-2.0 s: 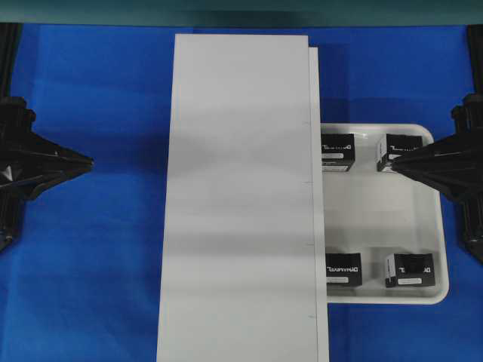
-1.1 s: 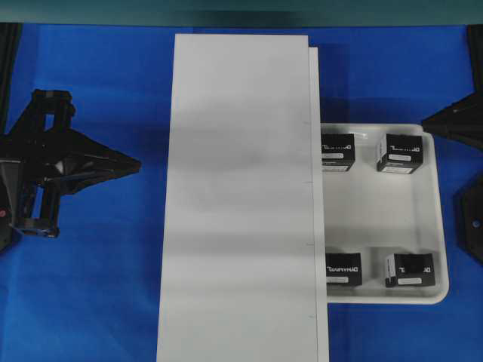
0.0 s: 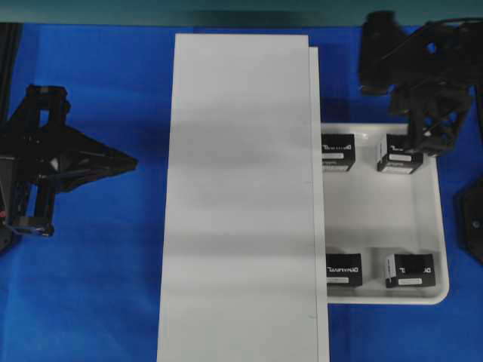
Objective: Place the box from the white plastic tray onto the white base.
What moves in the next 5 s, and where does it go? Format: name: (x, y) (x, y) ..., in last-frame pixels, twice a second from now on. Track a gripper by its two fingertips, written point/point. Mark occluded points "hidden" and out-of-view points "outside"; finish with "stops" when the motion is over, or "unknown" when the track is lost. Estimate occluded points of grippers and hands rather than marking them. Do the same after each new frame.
small black labeled box: (337, 152) (337, 152) (337, 152) (337, 152) (337, 152) (337, 152) (337, 152) (339, 151) (349, 146) (367, 135) (361, 109)
robot's right gripper: (390, 118)/(390, 117) (360, 127)/(360, 118) (344, 158)/(345, 107) (333, 173)/(335, 126) (332, 174)/(333, 127) (331, 177)/(332, 131) (331, 178)/(332, 134) (332, 172)/(333, 145) (345, 172)/(347, 144) (366, 158)/(367, 127) (362, 134)/(364, 101)

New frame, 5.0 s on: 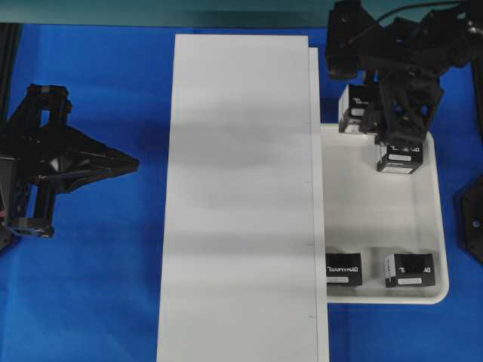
small black labeled box: (361, 109) (327, 81) (307, 87) (298, 94) (294, 99) stops
robot's left gripper: (119, 150)/(119, 150) (119, 150)/(119, 150) (118, 150)/(118, 150) (119, 151)/(119, 151) (119, 152)/(119, 152) (119, 153)/(119, 153) (119, 152)/(119, 152) (120, 155)/(120, 155) (117, 167)/(117, 167) (117, 164)/(117, 164) (112, 150)/(112, 150)
robot's right gripper: (362, 134)/(364, 101) (327, 105)/(329, 72) (303, 107)/(304, 76) (292, 115)/(294, 85) (288, 120)/(290, 91) (287, 121)/(289, 92) (288, 134)/(290, 86) (282, 124)/(286, 76) (283, 97)/(293, 44) (305, 90)/(320, 34) (346, 120)/(358, 59)

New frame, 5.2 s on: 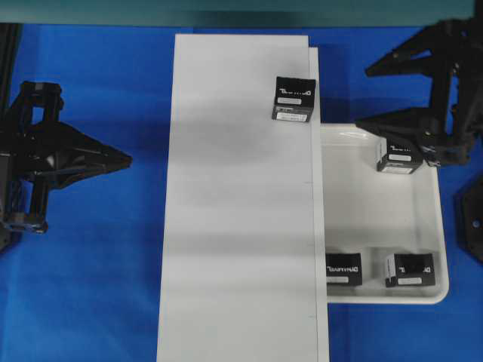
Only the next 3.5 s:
robot's left gripper: (113, 146)/(113, 146) (108, 146)/(108, 146) (84, 138)/(84, 138) (72, 138)/(72, 138) (53, 134)/(53, 134) (58, 140)/(58, 140) (76, 153)/(76, 153) (75, 156)/(75, 156)
robot's right gripper: (360, 131)/(371, 71) (388, 158)/(392, 93) (422, 169)/(421, 101) (418, 173)/(418, 105) (416, 169)/(417, 101) (416, 181)/(414, 113) (424, 190)/(420, 121) (428, 194)/(422, 124)

